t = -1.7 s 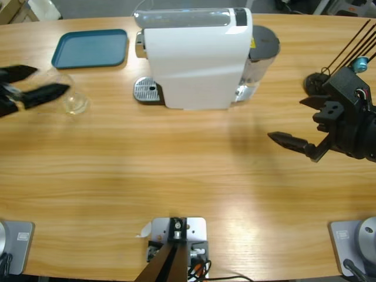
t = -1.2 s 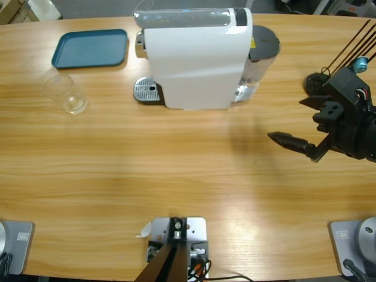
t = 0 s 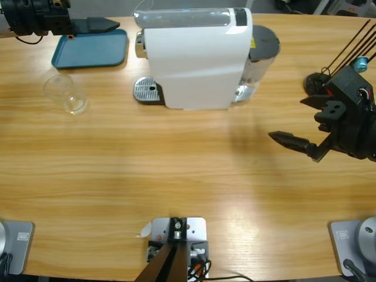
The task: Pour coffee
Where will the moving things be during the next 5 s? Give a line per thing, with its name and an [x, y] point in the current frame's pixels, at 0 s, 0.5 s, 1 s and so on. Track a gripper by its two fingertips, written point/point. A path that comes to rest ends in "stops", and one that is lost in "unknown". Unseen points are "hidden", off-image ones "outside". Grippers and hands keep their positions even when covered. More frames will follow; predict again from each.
silver coffee machine lever: [182, 18] [182, 18] [182, 18] [182, 18] [182, 18] [227, 5] stops
robot's left gripper: [102, 19]/outside [110, 15]/outside [120, 16]/outside [124, 10]/[124, 10] [124, 9]/[124, 9] outside outside outside/[25, 46] outside/[30, 95] [2, 78]/[33, 97] [3, 79]/[33, 98]
robot's right gripper: [283, 132]/[313, 101] [283, 132]/[312, 101] [283, 132]/[312, 102] [283, 132]/[310, 103] [283, 132]/[310, 103] [283, 132]/[310, 103] [283, 132]/[310, 103] [313, 114]/[346, 91] outside [368, 55]/outside [365, 62]/outside

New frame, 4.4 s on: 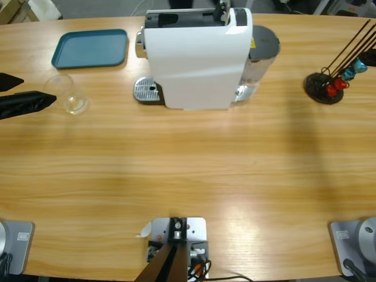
blue coffee capsule: [360, 65] [360, 65] [360, 65] [360, 65] [360, 64] [361, 63] hidden hidden hidden [300, 25] [216, 43]
robot's right gripper: [372, 54]/outside [367, 62]/outside [363, 61]/outside [360, 63]/outside [367, 65]/[375, 67] [369, 64]/[369, 64] outside outside outside [298, 25]/[298, 25] [216, 48]/[216, 48]

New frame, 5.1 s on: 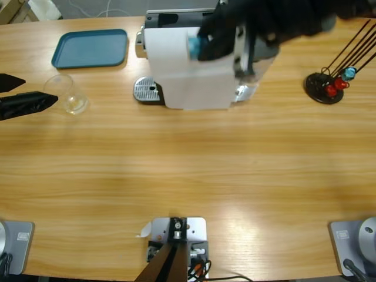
blue coffee capsule: [199, 47] [166, 9] [160, 11] [163, 3] [166, 6] [163, 12] [161, 15] hidden hidden hidden hidden
robot's right gripper: [211, 25]/[211, 25] outside outside outside outside [177, 2]/[177, 2] [169, 27]/outside [169, 33]/outside outside outside outside

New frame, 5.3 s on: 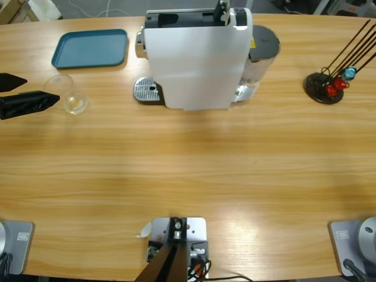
silver coffee machine lever: [227, 5] [227, 5] [224, 4] [216, 4] [207, 4] [201, 4] hidden [181, 7] [181, 10] [182, 14] [182, 17]
robot's right gripper: outside outside outside outside outside outside [166, 1]/[166, 1] [163, 4]/[163, 4] [162, 9]/[162, 9] [162, 13]/[162, 13] [153, 33]/[153, 33]

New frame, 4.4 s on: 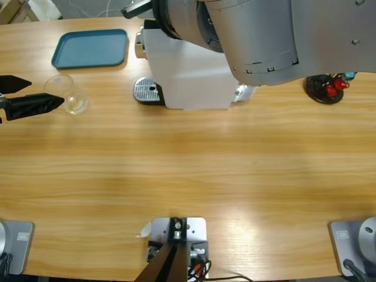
clear glass cup: [66, 94] [66, 94] [66, 94] [66, 94] [66, 94] [66, 94] [66, 94] [67, 94] [86, 87] [105, 83] [123, 80]
robot's left gripper: [11, 80]/[42, 99] [12, 81]/[43, 99] [13, 81]/[44, 100] [10, 79]/[42, 97] [17, 85]/[50, 91] [31, 86]/[63, 91] [48, 85]/[78, 88] [58, 92]/[74, 95] [82, 80]/[96, 86] [96, 77]/[107, 84] [115, 69]/[126, 78]
robot's right gripper: [162, 12]/[162, 12] [155, 31]/[155, 31] [165, 23]/[165, 22] [235, 56]/[280, 9] [295, 135]/[328, 97] [294, 134]/[327, 97] [295, 131]/[328, 95] [295, 131]/[328, 96] [296, 129]/[328, 95] [295, 133]/[326, 98] [294, 137]/[324, 102]

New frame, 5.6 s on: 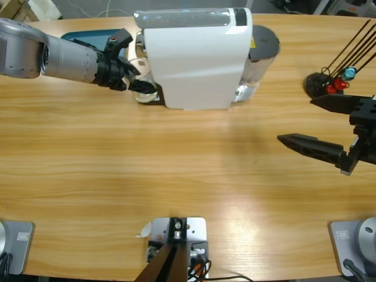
robot's left gripper: [136, 72]/[146, 82] [132, 68]/[150, 89] [119, 76]/[137, 99] [100, 74]/[120, 98] [86, 75]/[110, 87] [94, 76]/[117, 86] [87, 73]/[112, 83] [21, 74]/[52, 95] [17, 76]/[50, 97] stops
robot's right gripper: [297, 135]/[327, 100] [300, 133]/[329, 98] [299, 137]/[328, 100] [299, 138]/[328, 101] [299, 138]/[327, 101] [298, 137]/[327, 100] [298, 138]/[327, 100] [324, 34]/[324, 34] outside outside outside

